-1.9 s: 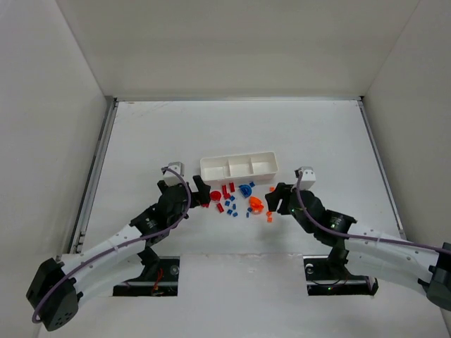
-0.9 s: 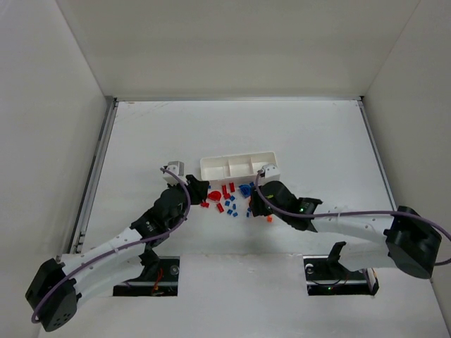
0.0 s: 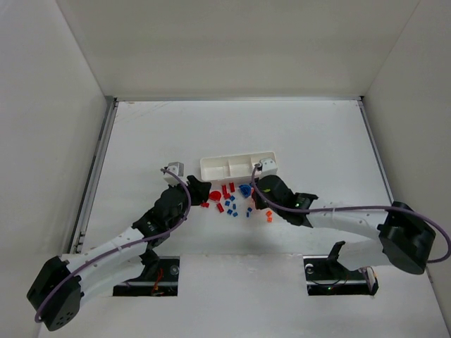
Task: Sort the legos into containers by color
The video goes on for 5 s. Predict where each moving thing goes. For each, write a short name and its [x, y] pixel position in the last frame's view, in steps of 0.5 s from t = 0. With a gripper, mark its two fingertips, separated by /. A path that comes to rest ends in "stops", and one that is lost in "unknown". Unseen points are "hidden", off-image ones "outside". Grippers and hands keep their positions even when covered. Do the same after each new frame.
large round orange lego: [258, 199] [245, 185] [231, 171] [220, 166] [217, 169] stops
robot's left gripper: [199, 183]/[209, 182] [202, 184]/[211, 184] [190, 180]/[199, 178] [187, 183]/[196, 180] [190, 196]/[198, 194] [193, 205]/[204, 204] [201, 201]/[211, 202] [230, 212]/[240, 216] [246, 220]/[257, 226] [239, 215]/[250, 220] [231, 208]/[243, 213]
robot's right gripper: [253, 194]/[253, 194] [257, 187]/[257, 187] [233, 171]/[233, 171] [215, 164]/[215, 164] [209, 163]/[217, 163] [221, 184]/[229, 183] [253, 199]/[258, 200] [274, 195]/[282, 199] [268, 200]/[274, 202] [270, 199]/[271, 199] [269, 194]/[278, 196]

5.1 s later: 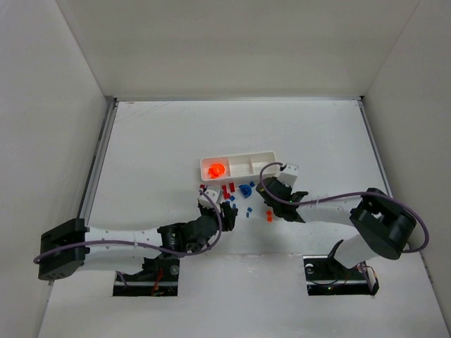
robot's left gripper: [224, 204]/[236, 208] [216, 200]/[228, 203] [209, 200]/[220, 202] [212, 206]/[223, 209] [240, 200]/[251, 203] [262, 219]/[273, 225] [266, 219]/[275, 223] [268, 218]/[273, 220] [257, 204]/[262, 206] [214, 165]/[219, 164] [210, 165]/[220, 164]
robot's right gripper: [270, 194]/[274, 195] [264, 190]/[267, 191] [216, 166]/[220, 166] [213, 163]/[220, 164] [265, 168]/[267, 169] [291, 181]/[298, 185] [292, 183]/[299, 187] [291, 183]/[299, 187] [291, 185]/[297, 188] [272, 200]/[281, 202] [266, 209]/[277, 210]

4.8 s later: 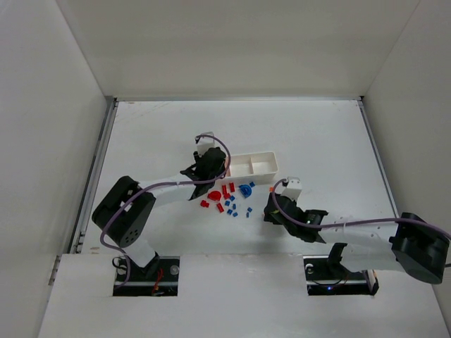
robot's left gripper: [211, 165]/[221, 163] [207, 174]/[218, 173] [205, 175]/[216, 174] [182, 180]/[192, 177] [178, 181]/[188, 177] [181, 182]/[191, 178] [182, 183]/[192, 180] [183, 183]/[193, 179] [182, 182]/[193, 178] [186, 183]/[194, 180] [190, 194]/[198, 193]
robot's right gripper: [265, 209]/[276, 210] [264, 211]/[272, 211] [266, 209]/[270, 209] [232, 170]/[236, 170] [216, 165]/[227, 165] [270, 175]/[274, 176] [271, 187]/[279, 188] [269, 186]/[274, 187] [270, 187]/[272, 187] [251, 178]/[254, 179] [218, 168]/[221, 168]

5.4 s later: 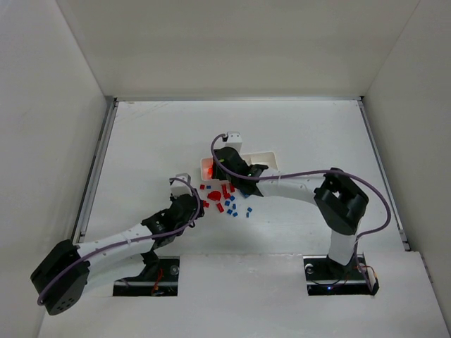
large curved blue lego: [245, 190] [245, 190] [245, 190] hidden hidden [260, 180] [264, 172] [268, 164] [266, 164] [264, 168] hidden
small red lego: [203, 204] hidden hidden hidden hidden hidden hidden hidden [249, 166] stops
robot's left gripper: [193, 202]/[202, 201] [197, 204]/[206, 204] [198, 201]/[206, 201] [199, 196]/[204, 196] [200, 188]/[205, 188] [217, 179]/[222, 178] [227, 171]/[232, 171] [237, 169]/[242, 169] [229, 170]/[239, 170] [202, 184]/[209, 183] [200, 200]/[209, 200]
robot's right gripper: [214, 167]/[223, 167] [232, 192]/[240, 191] [240, 202]/[253, 200] [240, 194]/[253, 192] [244, 190]/[248, 189] [249, 193]/[253, 192] [263, 175]/[266, 175] [263, 167]/[267, 167] [265, 165]/[269, 165] [264, 164]/[268, 164] [244, 190]/[250, 189]

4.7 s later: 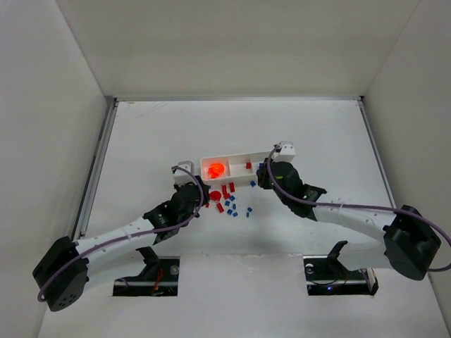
robot's left gripper: [200, 186]/[207, 186] [202, 205]/[209, 205] [203, 205]/[210, 206] [205, 203]/[209, 203] [205, 200]/[209, 200] [214, 183]/[217, 183] [235, 164]/[238, 164] [232, 165]/[239, 165] [198, 190]/[206, 189] [200, 195]/[210, 195] [206, 200]/[219, 199]
robot's right gripper: [257, 171]/[261, 171] [241, 196]/[248, 194] [234, 215]/[242, 213] [240, 217]/[250, 215] [244, 216]/[252, 215] [249, 210]/[250, 210] [273, 174]/[274, 174] [266, 161]/[268, 161] [264, 159]/[271, 160] [250, 192]/[260, 191] [244, 207]/[254, 206]

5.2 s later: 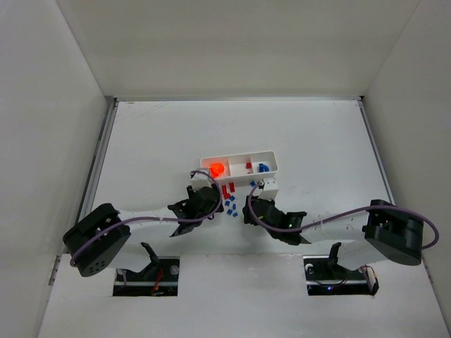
robot's left gripper: [207, 199]/[221, 198] [209, 195]/[223, 195] [210, 192]/[223, 192] [210, 187]/[223, 187] [232, 167]/[244, 167] [230, 165]/[244, 165] [225, 166]/[236, 166] [209, 178]/[219, 177] [201, 193]/[209, 193] [205, 185]/[212, 184] [208, 185]/[212, 184]
robot's right gripper: [243, 209]/[255, 207] [244, 211]/[256, 209] [245, 208]/[255, 207] [248, 206]/[250, 206] [262, 183]/[264, 183] [268, 163]/[270, 164] [264, 161]/[266, 161] [261, 158]/[272, 159] [246, 179]/[249, 179] [243, 192]/[249, 192] [250, 193]/[261, 193]

